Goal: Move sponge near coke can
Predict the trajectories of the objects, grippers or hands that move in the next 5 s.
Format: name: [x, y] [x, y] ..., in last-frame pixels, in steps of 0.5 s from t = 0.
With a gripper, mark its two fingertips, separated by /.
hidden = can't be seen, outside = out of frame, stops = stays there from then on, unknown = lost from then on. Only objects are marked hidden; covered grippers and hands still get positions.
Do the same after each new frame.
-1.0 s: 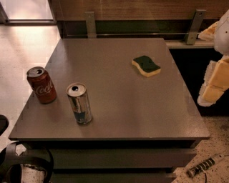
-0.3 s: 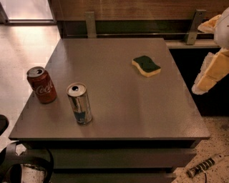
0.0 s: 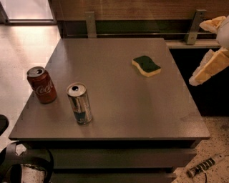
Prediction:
white robot gripper with yellow fingers: [192, 82]/[201, 25] [179, 74]/[192, 27] [171, 71]/[185, 31] [168, 73]/[182, 35] [160, 75]/[177, 42] [151, 76]/[170, 49] [144, 80]/[163, 57] [142, 77]/[157, 59] [142, 74]/[153, 61] stops

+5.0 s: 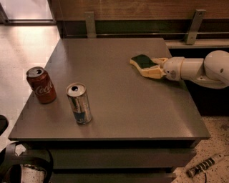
green and yellow sponge: [144, 65] [144, 65] [144, 64] [143, 62] [145, 56] [138, 52] [128, 52] [115, 58] [99, 67] [83, 75] [78, 75]
white robot gripper with yellow fingers: [143, 73]/[151, 60] [143, 73]/[151, 60] [142, 72]/[151, 59] [141, 71]/[150, 58] [143, 65]/[152, 52] [138, 61]/[145, 45] [130, 61]/[135, 44] [117, 67]/[121, 50] [101, 76]/[106, 58] [85, 84]/[89, 66] [81, 85]/[85, 67]

